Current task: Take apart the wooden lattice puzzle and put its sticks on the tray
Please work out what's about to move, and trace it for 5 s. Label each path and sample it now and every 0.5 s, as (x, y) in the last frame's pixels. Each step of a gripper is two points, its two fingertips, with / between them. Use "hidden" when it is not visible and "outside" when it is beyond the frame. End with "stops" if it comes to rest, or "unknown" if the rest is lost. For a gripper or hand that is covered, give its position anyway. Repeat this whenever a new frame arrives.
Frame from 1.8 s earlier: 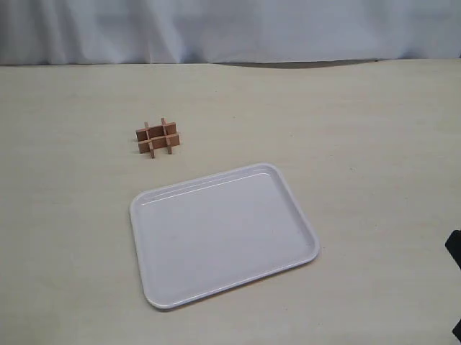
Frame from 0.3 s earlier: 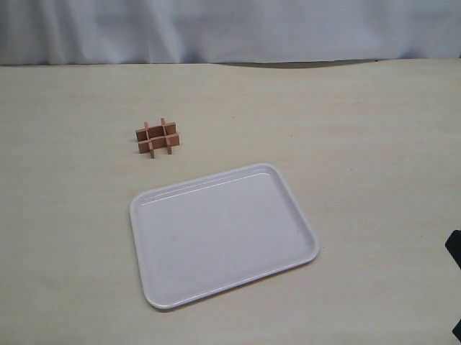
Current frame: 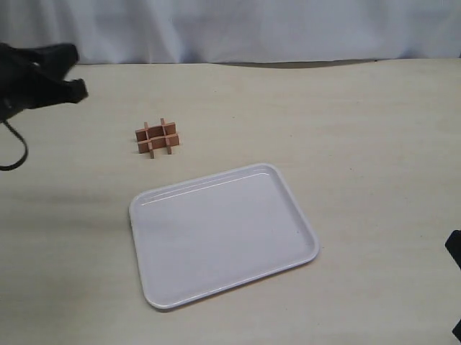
robot's left gripper: (84, 64)/(84, 64) (156, 127)/(156, 127) (93, 110)/(93, 110) (95, 100)/(95, 100) (138, 134)/(138, 134) (134, 139)/(134, 139) (132, 162)/(132, 162) (124, 149)/(143, 162) (139, 143)/(156, 159) (145, 148)/(160, 161) (158, 150)/(169, 160)

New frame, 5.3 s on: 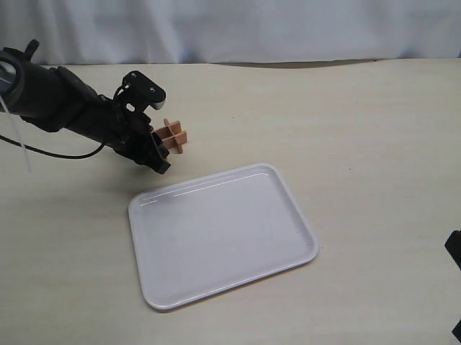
notched wooden stick: (169, 143) (173, 145) (173, 145) (173, 145) (173, 145) (173, 146) (201, 168) (247, 204) (252, 221) stops
notched wooden stick: (157, 142) (160, 144) (160, 144) (160, 144) (160, 144) (160, 146) hidden hidden hidden (164, 149) (164, 149)
robot's left gripper: (160, 151)/(170, 161) (159, 150)/(175, 163) (160, 150)/(176, 167) (154, 143)/(167, 156) (156, 148)/(165, 157) (157, 157)/(163, 163) (166, 142)/(168, 144) (227, 207)/(227, 209) (224, 192)/(228, 227) (121, 109)/(150, 130) (130, 135)/(159, 151)

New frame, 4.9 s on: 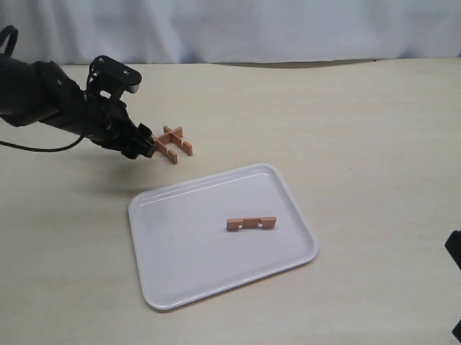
notched wooden stick: (164, 140) (164, 140) (164, 140) (161, 134) (164, 124) (181, 126) (234, 183) (230, 188) (227, 193) (225, 197) (224, 198)
notched wooden stick: (178, 141) (178, 141) (178, 141) (175, 135) (174, 133) (174, 133) hidden hidden hidden (174, 133) (174, 133)
robot's left gripper: (128, 136)/(157, 152) (135, 141)/(164, 158) (146, 147)/(164, 157) (152, 150)/(154, 151) (153, 144)/(155, 145) (179, 139)/(181, 141) (214, 185)/(215, 188) (208, 182)/(220, 206) (159, 111)/(193, 134) (150, 129)/(185, 148) (147, 133)/(185, 153)

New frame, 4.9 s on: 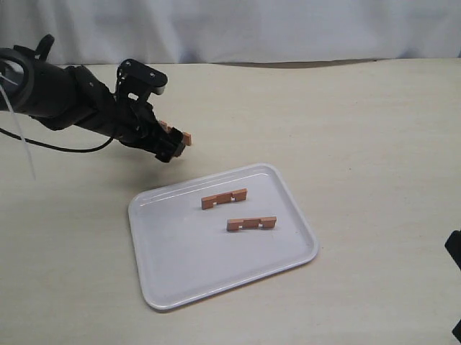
notched wooden stick: (166, 144) (166, 144) (166, 147) (171, 145) (174, 143) hidden (181, 133) (192, 202) hidden (208, 235) (208, 235)
robot's left gripper: (148, 134)/(185, 154) (146, 132)/(185, 151) (145, 142)/(184, 160) (148, 134)/(188, 154) (148, 133)/(189, 151) (151, 135)/(185, 147) (168, 123)/(200, 137) (208, 181)/(222, 220) (199, 196)/(214, 236) (204, 168)/(226, 218) (194, 88)/(236, 127)

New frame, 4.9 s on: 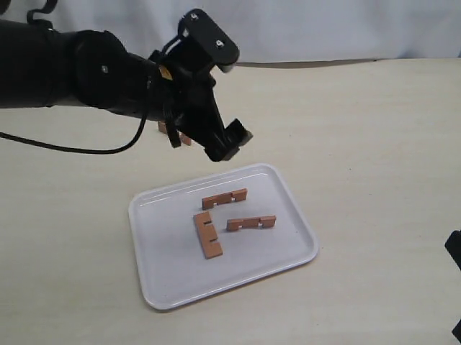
robot's left gripper: (208, 98)/(244, 143) (158, 110)/(200, 134) (168, 126)/(207, 149) (154, 124)/(194, 144) (154, 128)/(194, 145) (153, 128)/(194, 144) (152, 130)/(193, 145) (157, 132)/(190, 144) (172, 158)/(199, 186) (176, 200)/(195, 240) (172, 211)/(195, 249)

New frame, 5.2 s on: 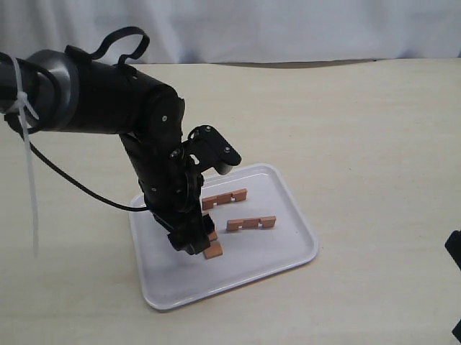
robot's left gripper: (174, 210)/(197, 247) (168, 207)/(192, 248) (149, 161)/(180, 200) (119, 162)/(119, 162) (7, 92)/(7, 92) outside outside outside outside outside outside

